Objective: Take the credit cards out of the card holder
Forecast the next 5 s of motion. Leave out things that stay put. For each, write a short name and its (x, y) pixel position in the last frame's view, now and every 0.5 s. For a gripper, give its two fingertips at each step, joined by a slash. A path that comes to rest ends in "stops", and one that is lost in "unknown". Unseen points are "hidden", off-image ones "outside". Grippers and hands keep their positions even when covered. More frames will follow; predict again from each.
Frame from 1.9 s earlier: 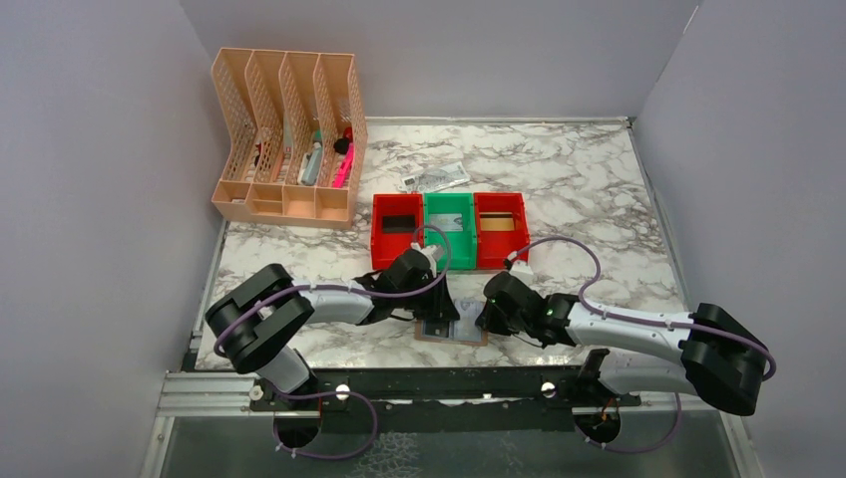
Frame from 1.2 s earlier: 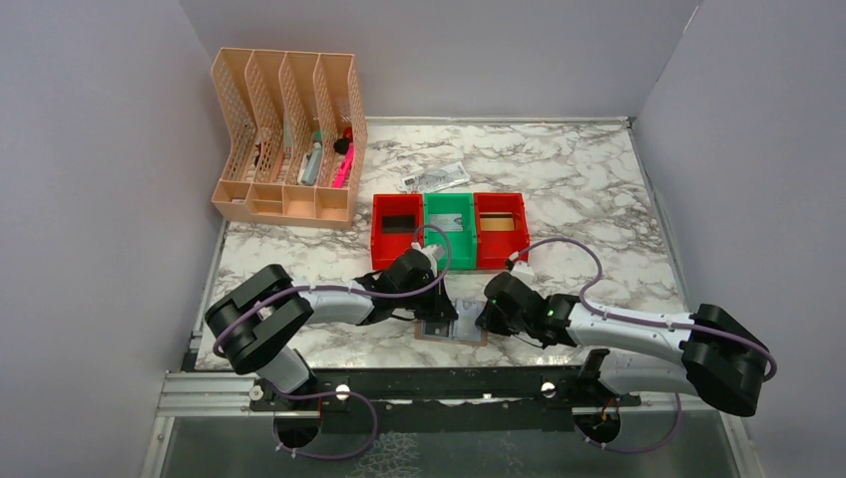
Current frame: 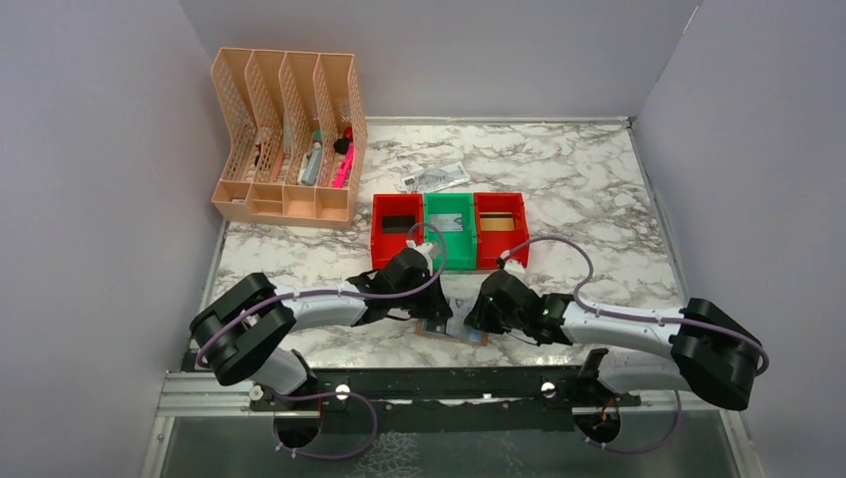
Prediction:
silver credit card: (460, 317) (460, 317) (459, 317) (450, 310) (434, 285) (423, 281) (413, 277) (418, 275) (433, 278) (436, 279) (440, 279)
robot's left gripper: (451, 314)/(453, 314) (455, 316)/(461, 316) (457, 319)/(458, 319) (449, 310)/(449, 310) (434, 287)/(434, 287) (416, 281)/(416, 281) (412, 279)/(412, 279) (412, 275)/(412, 275) (429, 283)/(429, 283) (431, 284)/(431, 284) (424, 280)/(432, 283)
robot's right gripper: (466, 321)/(473, 322) (466, 321)/(471, 323) (466, 321)/(471, 323) (467, 320)/(473, 323) (467, 309)/(477, 310) (452, 316)/(456, 316) (444, 296)/(469, 295) (453, 280)/(471, 278) (443, 280)/(448, 278) (442, 283)/(442, 283) (444, 285)/(444, 285)

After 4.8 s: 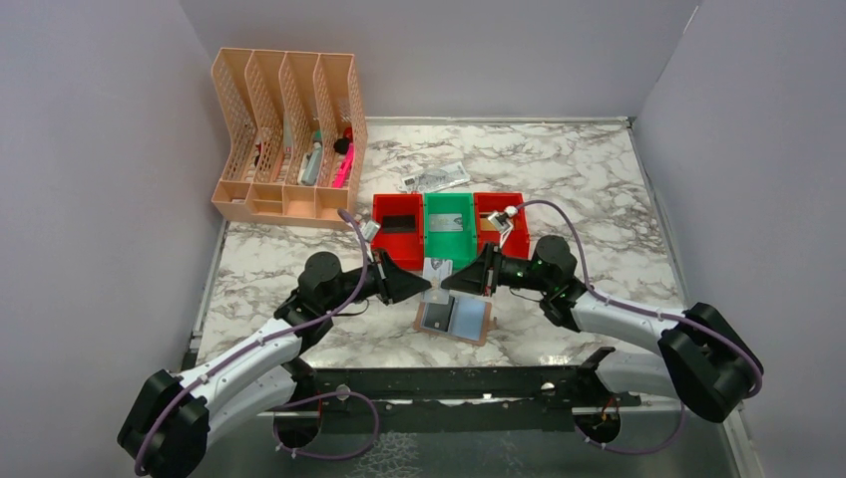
silver credit card: (436, 279) (443, 279) (450, 272) (453, 251) (456, 235) hidden hidden hidden hidden hidden hidden
robot's left gripper: (430, 283)/(431, 283) (403, 272)/(426, 274) (354, 248)/(391, 249) (327, 247)/(368, 249) (324, 246)/(364, 248) (319, 246)/(360, 246) stops
robot's right gripper: (442, 283)/(442, 283) (449, 283)/(449, 283) (455, 275)/(455, 275) (459, 258)/(459, 258) (460, 227)/(460, 227) (461, 226)/(461, 226) (453, 215)/(453, 215) (450, 217)/(451, 215) (447, 226)/(449, 221) (444, 224)/(447, 219) (435, 236)/(439, 234)

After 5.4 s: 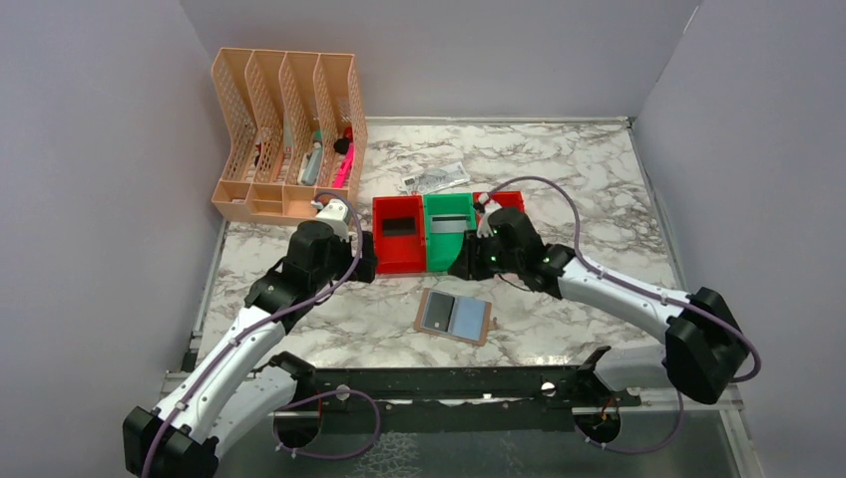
robot's left gripper: (340, 252)/(377, 259) (397, 278)/(417, 283) (417, 304)/(435, 311) (429, 315)/(436, 317) (434, 317)/(436, 318) (430, 303)/(435, 305) (432, 305)/(437, 307) stops
robot's right gripper: (449, 270)/(454, 269) (447, 309)/(452, 310) (448, 318)/(453, 320) (447, 316)/(451, 318) (448, 316)/(450, 317) (449, 313)/(453, 315) (449, 313)/(452, 315) (447, 314)/(450, 315) (447, 316)/(448, 316) (451, 317)/(451, 317) (458, 320)/(458, 320)

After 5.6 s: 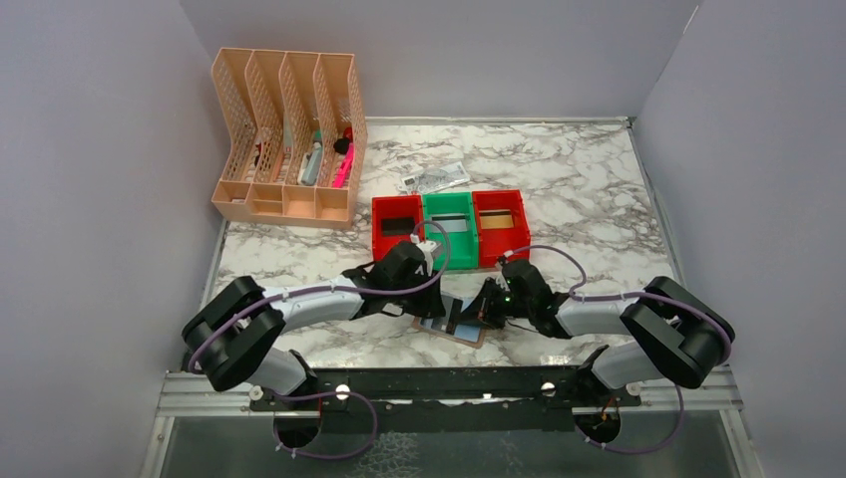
black credit card: (447, 314) (449, 314) (452, 314) (456, 316) (458, 316) (464, 313) (473, 308) (473, 300) (463, 274) (439, 236) (408, 221)
robot's left gripper: (438, 311)/(446, 313) (438, 315)/(443, 317) (439, 315)/(443, 317) (440, 315)/(445, 316) (441, 316)/(446, 317) (438, 314)/(444, 316) (423, 305)/(435, 308) (379, 270)/(417, 279) (324, 254)/(363, 253) (312, 249)/(353, 245) (307, 254)/(346, 248)
robot's right gripper: (457, 320)/(457, 320) (456, 318)/(458, 320) (455, 317)/(455, 317) (461, 320)/(464, 322) (463, 321)/(464, 322) (470, 318)/(470, 318) (480, 308)/(480, 308) (479, 304)/(479, 304) (473, 279)/(473, 279) (443, 237)/(443, 237) (411, 221)/(411, 221)

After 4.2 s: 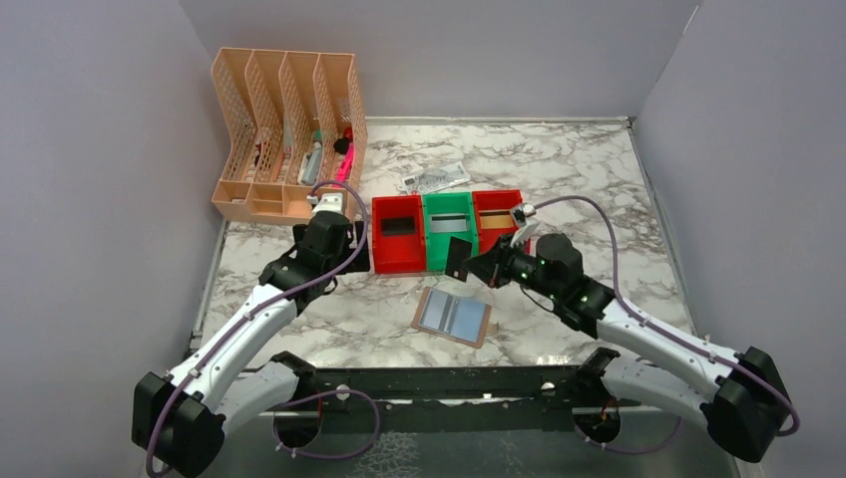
black credit card: (457, 259) (427, 221) (395, 222) hidden hidden hidden hidden hidden (397, 227) stops
robot's left gripper: (323, 254)/(362, 253) (307, 249)/(348, 244) (299, 254)/(338, 246) (300, 252)/(339, 244) (301, 250)/(339, 242) (302, 249)/(341, 241) (306, 248)/(344, 241) (308, 249)/(346, 242) (308, 248)/(346, 242) (308, 249)/(346, 242) (315, 250)/(352, 245)
robot's right gripper: (464, 262)/(464, 262) (430, 223)/(430, 223) (406, 226)/(406, 226) (400, 223)/(400, 223) (399, 220)/(399, 220) (399, 226)/(400, 223) (398, 232)/(401, 225) (396, 233)/(400, 223) (410, 232)/(423, 224) (441, 295)/(455, 293) (435, 303)/(449, 301)

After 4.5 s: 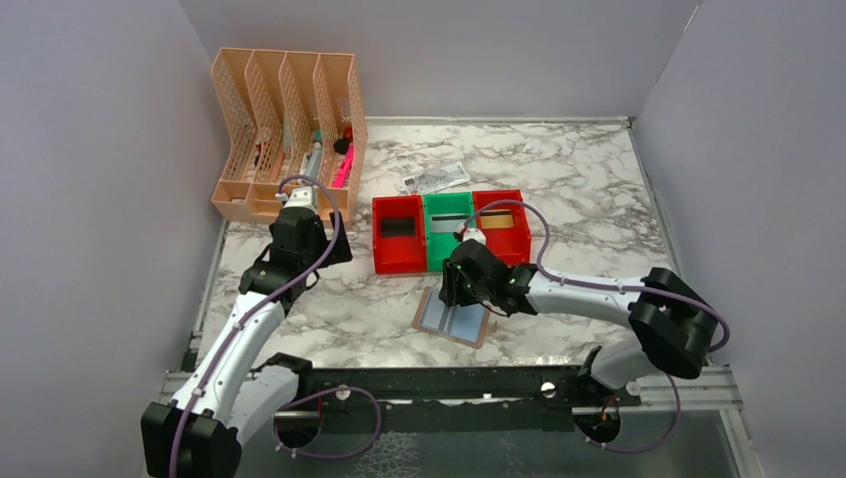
robot's left gripper: (308, 249)/(346, 242) (315, 250)/(352, 245) (321, 251)/(357, 247) (323, 251)/(358, 248) (323, 251)/(358, 248) (323, 251)/(358, 248) (344, 255)/(375, 254) (374, 274)/(398, 274) (398, 296)/(415, 295) (408, 298)/(409, 298) (409, 306)/(414, 305)
robot's right gripper: (441, 296)/(454, 293) (434, 303)/(449, 301) (430, 300)/(434, 298) (429, 303)/(442, 299) (414, 316)/(442, 306) (416, 314)/(442, 307) (410, 317)/(435, 311) (414, 314)/(435, 311) (419, 311)/(436, 311) stops

